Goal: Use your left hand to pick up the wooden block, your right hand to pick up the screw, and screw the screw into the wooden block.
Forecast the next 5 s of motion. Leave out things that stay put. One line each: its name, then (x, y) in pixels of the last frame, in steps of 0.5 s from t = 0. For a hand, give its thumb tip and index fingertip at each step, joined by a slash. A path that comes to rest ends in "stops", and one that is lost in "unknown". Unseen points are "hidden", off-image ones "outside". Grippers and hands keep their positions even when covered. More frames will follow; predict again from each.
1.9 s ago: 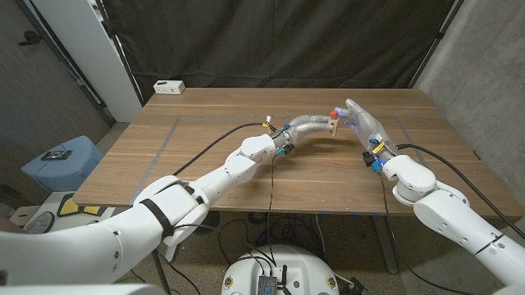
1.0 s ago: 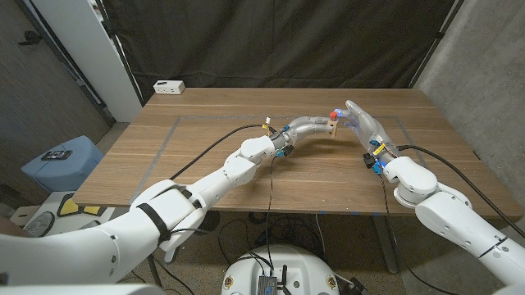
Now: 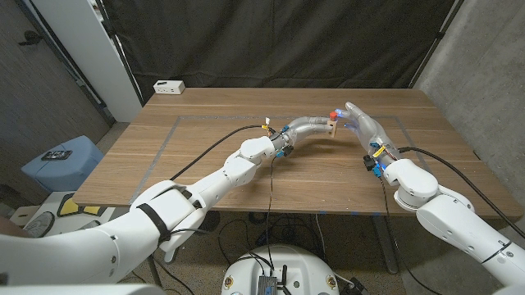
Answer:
right hand: (347, 103)/(336, 111) (347, 104)/(337, 111) (348, 105)/(338, 112) (348, 106)/(338, 112) (349, 106)/(339, 112) (350, 107)/(339, 114) (351, 107)/(339, 116) (354, 106)/(342, 115) (356, 105)/(346, 113) (358, 103)/(347, 111) (355, 102)/(343, 109)

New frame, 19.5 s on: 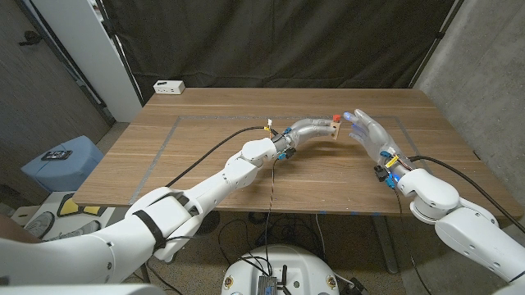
right hand: (356, 111)/(345, 115) (353, 109)/(341, 113) (349, 107)/(338, 111) (346, 106)/(335, 110) (345, 106)/(335, 110) (346, 106)/(336, 111) (348, 107)/(337, 111) (349, 109)/(338, 113) stops

